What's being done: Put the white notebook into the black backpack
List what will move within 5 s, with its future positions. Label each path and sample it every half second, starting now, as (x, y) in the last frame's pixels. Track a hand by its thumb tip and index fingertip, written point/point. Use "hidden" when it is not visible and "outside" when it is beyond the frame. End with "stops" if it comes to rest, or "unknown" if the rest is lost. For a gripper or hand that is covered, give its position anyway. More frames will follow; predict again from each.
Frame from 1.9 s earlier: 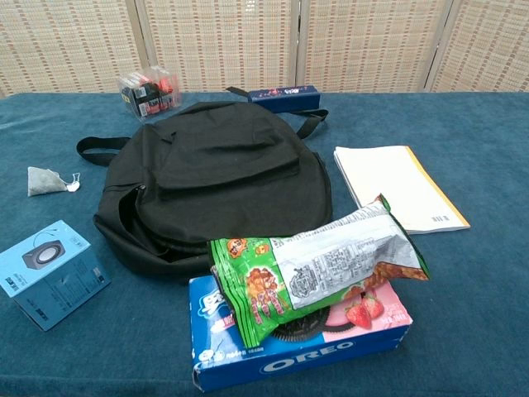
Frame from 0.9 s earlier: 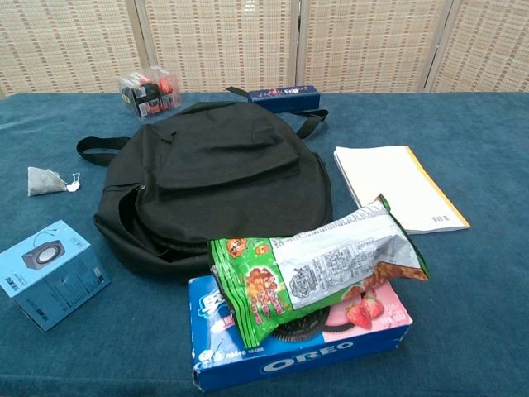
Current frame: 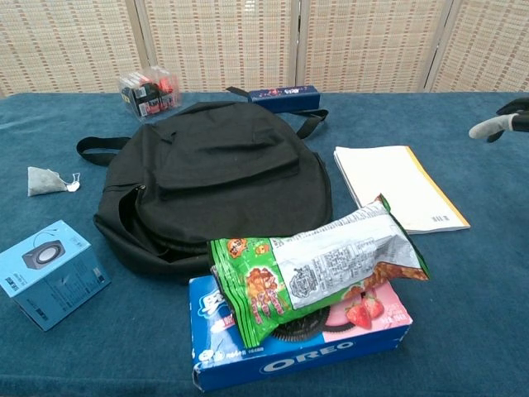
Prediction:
white notebook: (398, 188) (398, 188) (397, 187) (394, 186) (385, 182) (377, 178) (362, 172) (355, 170) (357, 169) (360, 159) (372, 127)
right robot hand: (527, 194)/(471, 135) (484, 217)/(422, 158) (471, 228)/(410, 173) (465, 229)/(402, 181) (449, 226)/(395, 184) (434, 220)/(386, 179) (403, 186)/(369, 168) (390, 176)/(368, 167) (392, 187)/(385, 172) (401, 169)/(399, 157) (418, 121)/(419, 108)

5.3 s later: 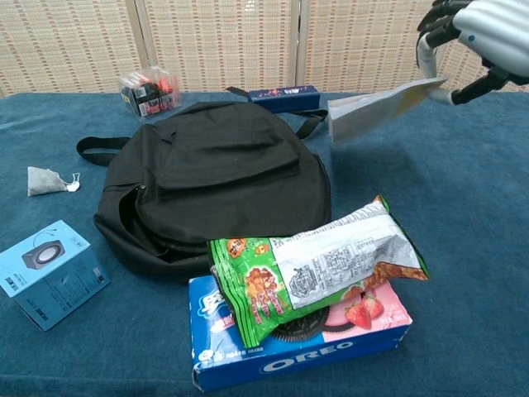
white notebook: (379, 108) (436, 50) (454, 31) (455, 34) (458, 37) (466, 38) (467, 37) (464, 26) (434, 14) (362, 28) (284, 76)
black backpack: (215, 189) (215, 189) (215, 189) (215, 189) (215, 189) (215, 189) (215, 189) (215, 188) (214, 177) (214, 159) (212, 150)
left robot hand: outside (4, 127)/(47, 70) (99, 169)/(148, 123) (128, 208)/(183, 168) (135, 231)/(195, 190) (153, 242)/(214, 193) (167, 233)/(204, 196) (176, 203)/(184, 179) (169, 146)/(167, 125) (155, 110)/(151, 93) (149, 94)/(145, 80)
right robot hand: (428, 93)/(431, 79) (488, 24)/(498, 7) outside outside outside outside outside outside outside outside (370, 35)/(376, 26)

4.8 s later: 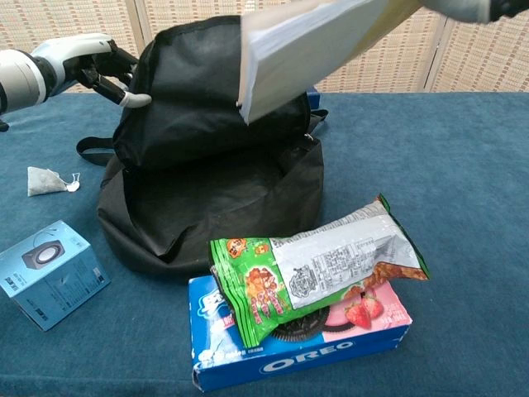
white notebook: (318, 46) (233, 121) (213, 151) (205, 167) (209, 172) (214, 177) (217, 183) (220, 188) hidden hidden hidden
black backpack: (213, 152) (211, 147) (209, 144) (208, 143) (208, 144) (208, 147) (210, 157) (212, 178) (212, 188) stops
left robot hand: (150, 99)/(145, 85) (149, 87)/(144, 73) (142, 82)/(136, 69) (138, 83)/(132, 71) (136, 85)/(131, 71) (135, 86)/(131, 72) (130, 94)/(135, 81) (111, 102)/(128, 84) (84, 98)/(103, 69) outside outside
right robot hand: (420, 0)/(426, 0) (296, 87)/(301, 66) (255, 127)/(259, 112) (249, 151)/(252, 140) (251, 160)/(252, 151) (260, 176)/(230, 140) (296, 179)/(226, 98) (379, 153)/(314, 53) (443, 131)/(384, 20) outside outside

